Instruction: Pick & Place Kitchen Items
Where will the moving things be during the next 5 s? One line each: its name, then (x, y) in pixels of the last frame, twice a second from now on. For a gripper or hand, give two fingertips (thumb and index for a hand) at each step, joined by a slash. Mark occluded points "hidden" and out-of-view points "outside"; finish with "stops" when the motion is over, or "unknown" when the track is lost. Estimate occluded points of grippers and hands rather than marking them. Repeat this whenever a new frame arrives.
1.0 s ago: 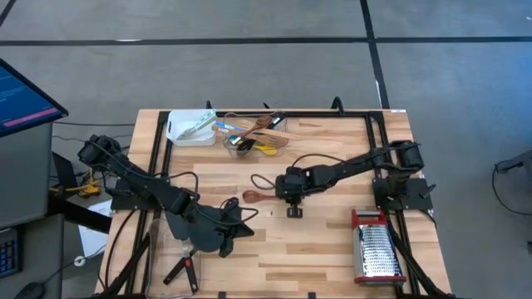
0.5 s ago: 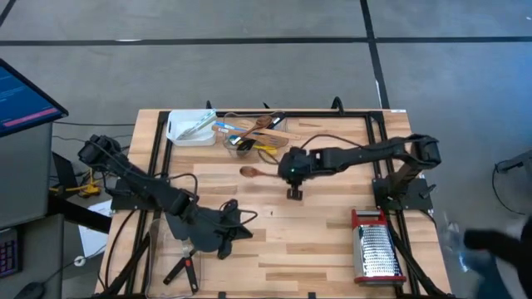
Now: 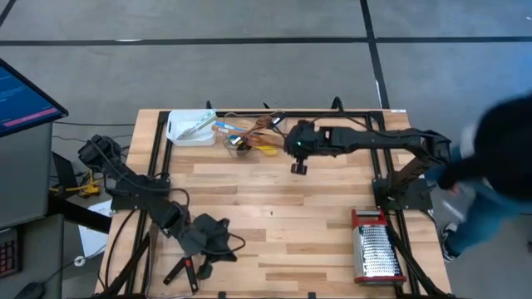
hand on the right: (454, 188)/(451, 194) (428, 86)/(426, 92) (413, 25)/(411, 31) outside outside outside outside outside outside outside outside
robot's left gripper: (237, 259)/(237, 260) (233, 259)/(233, 259) (231, 256)/(231, 256) (232, 256)/(232, 256) (234, 253)/(234, 253) (238, 242)/(238, 242) (253, 212)/(253, 212) (252, 181)/(252, 181) (247, 162)/(247, 162) (216, 169)/(216, 169) (188, 167)/(188, 167)
robot's right gripper: (289, 150)/(289, 149) (289, 139)/(289, 138) (290, 136)/(289, 135) (289, 142)/(288, 135) (300, 142)/(300, 141) (314, 146)/(314, 146) (312, 168)/(312, 168) (313, 169)/(313, 169) (325, 162)/(325, 162) (338, 154)/(338, 154) (357, 153)/(357, 153)

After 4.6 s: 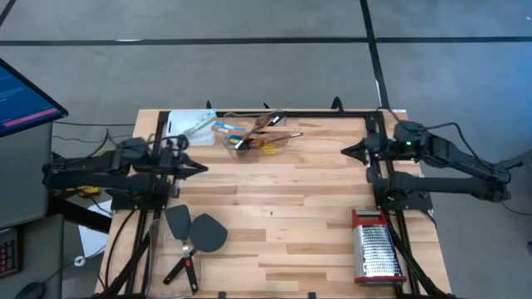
hand on the left: outside outside outside outside outside outside outside outside outside (3, 297)/(12, 290) (13, 297)/(24, 287)
robot's left gripper: (211, 169)/(210, 169) (186, 167)/(186, 167) (188, 168)/(188, 168) (198, 173)/(198, 173) (205, 177)/(205, 177) (205, 177)/(205, 177) (208, 178)/(208, 178) (211, 180)/(211, 181) stops
robot's right gripper: (341, 152)/(341, 152) (362, 154)/(362, 154) (383, 153)/(383, 153) (372, 145)/(372, 145) (347, 148)/(347, 148) (336, 158)/(336, 158) stops

